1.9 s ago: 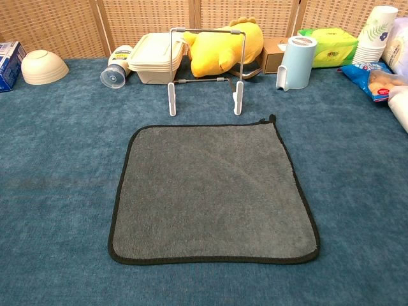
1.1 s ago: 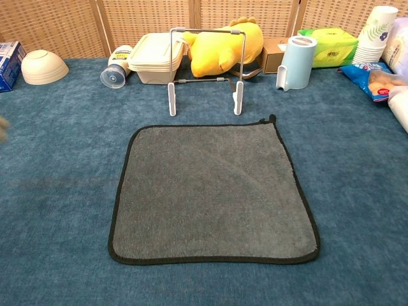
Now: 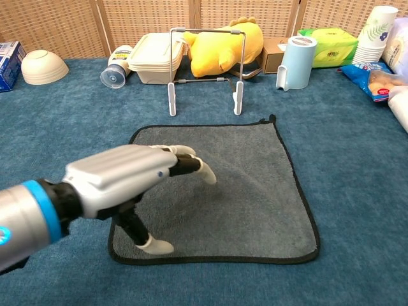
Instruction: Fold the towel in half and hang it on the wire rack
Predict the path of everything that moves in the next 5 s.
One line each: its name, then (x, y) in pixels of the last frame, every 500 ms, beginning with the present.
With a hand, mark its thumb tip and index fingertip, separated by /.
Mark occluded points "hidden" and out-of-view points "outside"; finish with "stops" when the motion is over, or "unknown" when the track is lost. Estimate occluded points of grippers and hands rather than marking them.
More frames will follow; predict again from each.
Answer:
gray and blue towel: (212, 193) (212, 193) (212, 193) (212, 193) (212, 191) (212, 188) (208, 180) (208, 171) (206, 165) (204, 160) (204, 154)
five-fingered robot hand: (172, 249)/(214, 183) (200, 261)/(238, 197) (210, 266)/(247, 203) (213, 264)/(245, 201) (220, 252)/(240, 209) (225, 234)/(233, 213) (217, 212)/(219, 200) (223, 178)/(224, 166) (221, 156)/(222, 143) (216, 142)/(216, 130) (215, 132)/(216, 121)

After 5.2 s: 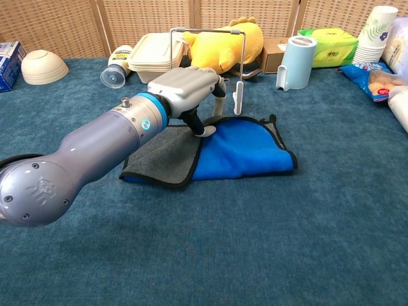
five-fingered robot hand: (215, 129)/(216, 117) (216, 133)/(219, 121) (215, 133)/(221, 119) (217, 136)/(242, 88) (201, 147)/(226, 97) (159, 172)/(186, 132) (156, 179)/(179, 143) (145, 185)/(170, 148) (150, 185)/(172, 151) (166, 172)/(175, 152) (171, 162)/(172, 154)

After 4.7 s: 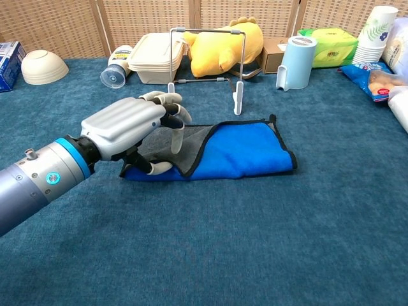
five-fingered robot hand: (171, 165)/(175, 153) (171, 160)/(170, 154) (141, 143)/(137, 136) (136, 135)/(136, 124) (124, 133)/(129, 115) (135, 135)/(141, 108) (138, 147)/(143, 122) (132, 165)/(141, 139) (127, 156)/(139, 127) (117, 150)/(138, 118) (115, 151)/(145, 118)

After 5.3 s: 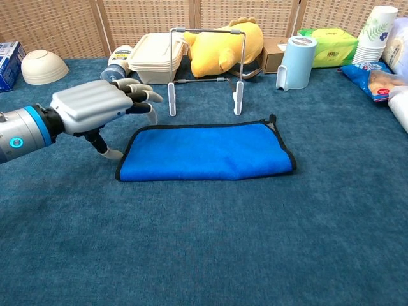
gray and blue towel: (206, 152) (207, 152) (209, 152) (211, 152) (215, 150) (221, 142) (212, 94) (214, 42) (218, 25) (214, 25) (211, 30)
five-fingered robot hand: (123, 156)/(155, 124) (131, 157)/(163, 126) (139, 154)/(168, 124) (148, 152)/(168, 131) (158, 146)/(164, 135) (156, 119)/(154, 108) outside outside outside outside outside

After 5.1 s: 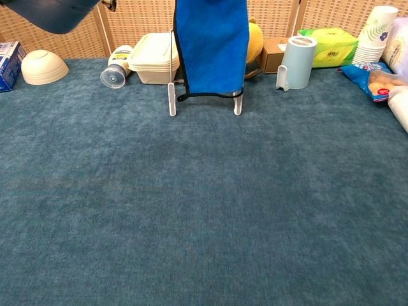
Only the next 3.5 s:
gray and blue towel: (211, 31) (208, 45) (207, 60) stops
robot's left hand: outside outside outside outside outside (29, 2) outside outside

